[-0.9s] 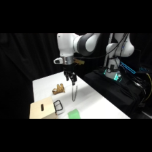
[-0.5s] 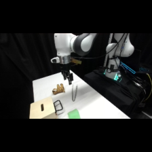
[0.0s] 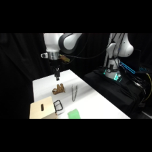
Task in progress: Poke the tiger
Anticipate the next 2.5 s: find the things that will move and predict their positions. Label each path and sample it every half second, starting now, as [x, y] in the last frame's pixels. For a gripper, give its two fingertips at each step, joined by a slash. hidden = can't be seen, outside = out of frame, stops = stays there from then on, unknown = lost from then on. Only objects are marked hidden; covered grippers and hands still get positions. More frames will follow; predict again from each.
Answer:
robot gripper: [58, 80]/[56, 77] [59, 84]/[58, 81] [60, 87]/[59, 85] [61, 88]/[60, 87] [60, 84]/[59, 83] [59, 81]/[58, 80]

